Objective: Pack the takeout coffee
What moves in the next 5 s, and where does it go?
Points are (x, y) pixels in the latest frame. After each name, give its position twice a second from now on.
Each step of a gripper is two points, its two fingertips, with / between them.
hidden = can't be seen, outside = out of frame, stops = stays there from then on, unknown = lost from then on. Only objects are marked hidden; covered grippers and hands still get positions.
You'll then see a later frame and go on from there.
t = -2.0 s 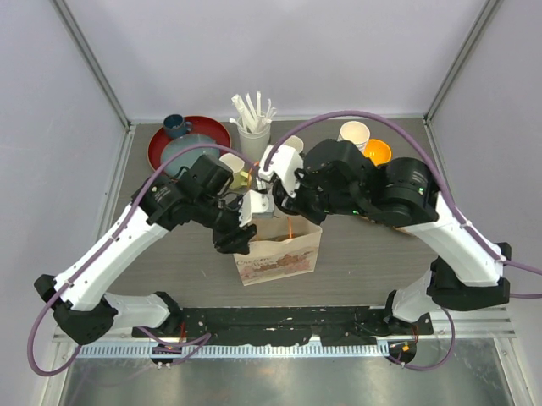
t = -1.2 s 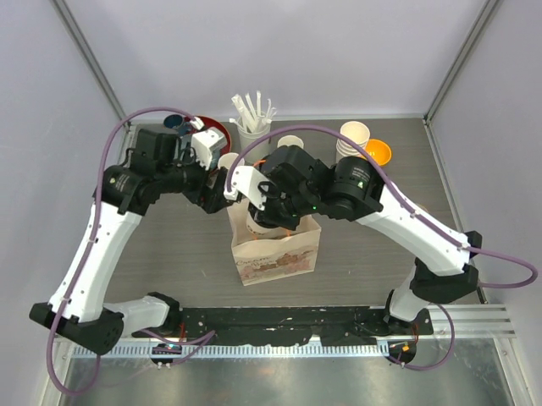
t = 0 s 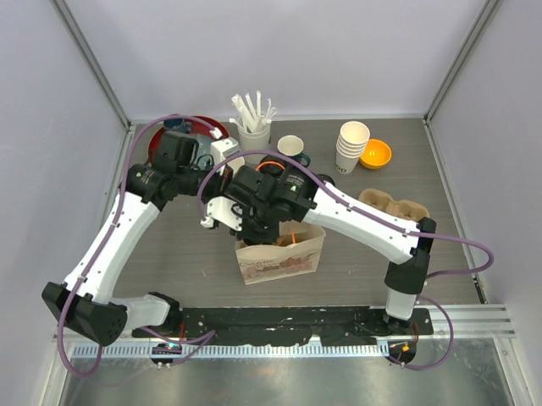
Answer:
paper bag with orange handles: (279, 244) (277, 244) (280, 244) (280, 244) (276, 244) (275, 244) (269, 244) (272, 242) (272, 241) (268, 239) (260, 235)
robot's left gripper: (242, 204)/(243, 205) (243, 204)/(243, 204) (241, 202)/(241, 202) (243, 203)/(243, 203) (244, 204)/(244, 204) (244, 203)/(244, 203) (244, 200)/(244, 200) (241, 204)/(241, 204) (238, 208)/(238, 208) (227, 213)/(227, 214) (216, 216)/(216, 216)
robot's right gripper: (259, 240)/(259, 240) (255, 245)/(255, 245) (267, 247)/(267, 247) (262, 248)/(262, 248) (260, 249)/(260, 249) (258, 250)/(258, 247) (260, 251)/(261, 234) (265, 226)/(271, 201) (267, 213)/(277, 187) (286, 175)/(311, 151) (307, 154)/(335, 139)

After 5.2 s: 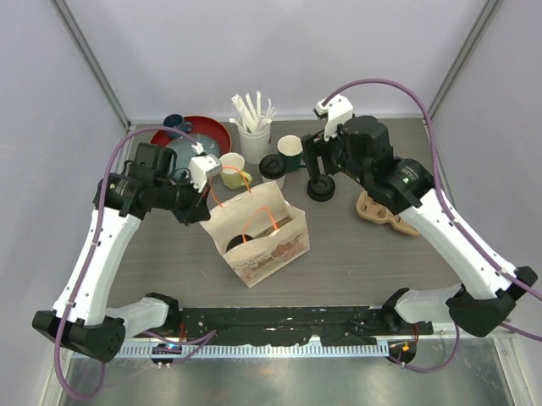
paper bag with orange handles: (257, 233) (231, 229) (223, 229) (223, 229) (224, 230) (227, 230) (232, 230) (238, 230) (239, 232) stops
white coffee cup with black lid: (241, 247) (211, 243) (204, 245) (206, 245) (207, 245) (209, 245) (214, 245) (219, 244) stops
white coffee cup with black lid: (273, 173) (273, 173) (273, 173) (273, 173) (273, 173) (276, 167) (280, 160) (264, 152) (258, 190) (254, 224) (261, 228)
robot's left gripper: (210, 216)/(210, 216) (193, 206)/(193, 206) (184, 207)/(184, 207) (181, 209)/(181, 209) (183, 208)/(183, 209) (185, 208)/(185, 208) (192, 207)/(192, 207) (201, 204)/(201, 204) stops
robot's right gripper: (305, 156)/(331, 142) (292, 168)/(312, 156) (277, 174)/(285, 162) (265, 170)/(272, 159) (261, 173)/(266, 166) (266, 170)/(267, 170) (276, 157)/(276, 157) (263, 152)/(263, 152) (243, 200)/(243, 200) (246, 225)/(247, 225) (255, 233)/(255, 233)

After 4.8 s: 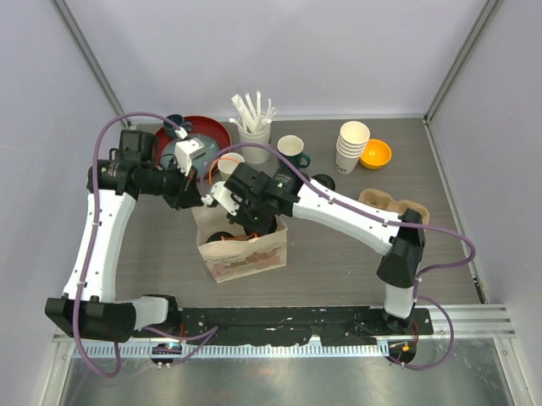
white coffee cup with black lid: (260, 228) (262, 230) (261, 231) (259, 234) (258, 234) (250, 237) stops
robot's left gripper: (204, 202)/(204, 202) (205, 200)/(205, 201) (206, 201)/(206, 201) (207, 201)/(207, 201) (207, 200)/(207, 201) (206, 201)/(206, 201) (206, 200)/(206, 201) (206, 201)/(207, 201) (206, 200)/(207, 201) (201, 194)/(210, 202) (192, 182)/(208, 194)
robot's right gripper: (254, 232)/(254, 232) (256, 236)/(256, 235) (254, 236)/(254, 236) (255, 238)/(255, 238) (254, 240)/(256, 235) (248, 240)/(256, 220) (246, 230)/(254, 207) (242, 215)/(253, 188) (243, 210)/(255, 183) (248, 180)/(268, 154) (275, 139)/(302, 123)

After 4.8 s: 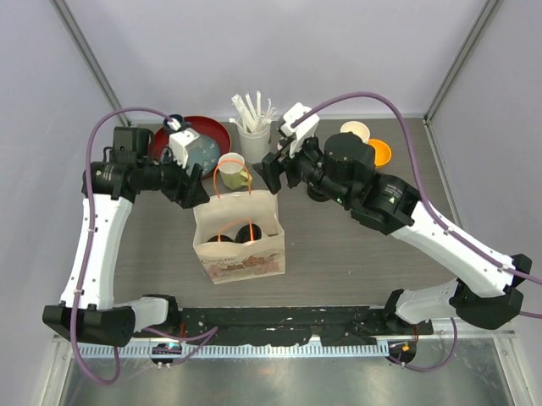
white paper-wrapped straw: (245, 118) (245, 118) (245, 118) (245, 118) (245, 118) (245, 118) (245, 118) (239, 115) (229, 124) (222, 139) (262, 117)
robot's left gripper: (196, 186)/(210, 198) (182, 174)/(202, 185) (168, 161)/(191, 168) (184, 140)/(201, 142) (223, 122)/(238, 123) (230, 119)/(238, 119) (236, 124)/(236, 124) (228, 116)/(228, 116) (207, 112)/(207, 112) (210, 137)/(210, 137) (182, 120)/(212, 141)
robot's right gripper: (256, 163)/(281, 140) (310, 104)/(335, 98) (289, 108)/(300, 103) (267, 106)/(276, 102) (269, 114)/(278, 109) (272, 119)/(281, 114) (274, 118)/(284, 113) (277, 116)/(287, 110) (238, 133)/(252, 106) (212, 135)/(214, 130) (251, 104)/(251, 104)

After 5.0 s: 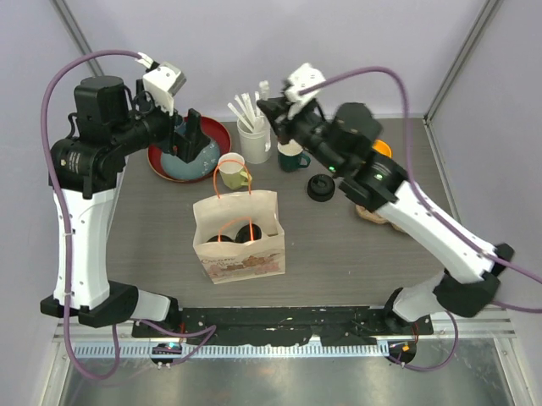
white paper-wrapped straw: (266, 115) (215, 192) (233, 239) stops
white paper-wrapped straw: (246, 117) (246, 117) (246, 117) (246, 117) (246, 117) (245, 117) (245, 118) (235, 108) (221, 107) (203, 121) hidden
robot's left gripper: (178, 118)/(209, 138) (162, 121)/(195, 133) (164, 124)/(197, 136) (197, 112)/(214, 116) (221, 109)/(236, 109) (232, 105)/(238, 104) (233, 107)/(233, 107) (222, 82)/(222, 82) (209, 79)/(209, 79) (180, 87)/(180, 87) (194, 121)/(194, 121)
robot's right gripper: (258, 102)/(258, 101) (202, 181)/(202, 181) (212, 210)/(222, 187) (280, 124)/(302, 112) (291, 126)/(311, 118) (292, 128)/(310, 120) (294, 128)/(313, 119) (299, 126)/(318, 117) (296, 128)/(313, 119) (251, 140)/(267, 118) (190, 143)/(201, 118)

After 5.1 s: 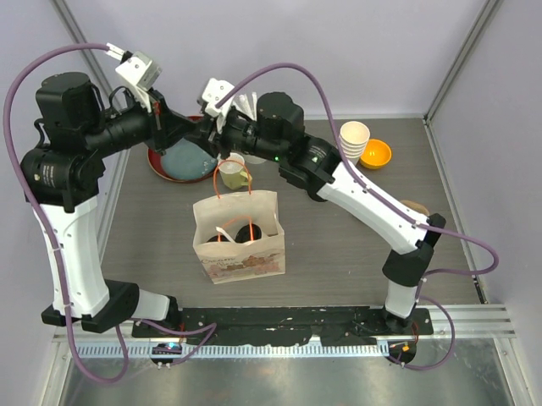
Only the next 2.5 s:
white paper-wrapped straw: hidden hidden (243, 174) (246, 220) stops
robot's left gripper: (195, 123)/(196, 123) (165, 105)/(199, 123) (157, 141)/(189, 147) (158, 157)/(189, 161) (154, 172)/(184, 173) (154, 192)/(182, 189)
robot's right gripper: (186, 134)/(190, 126) (235, 99)/(235, 99) (222, 170)/(222, 170) (216, 221)/(225, 193) (292, 129)/(319, 116) (347, 161)/(374, 161)

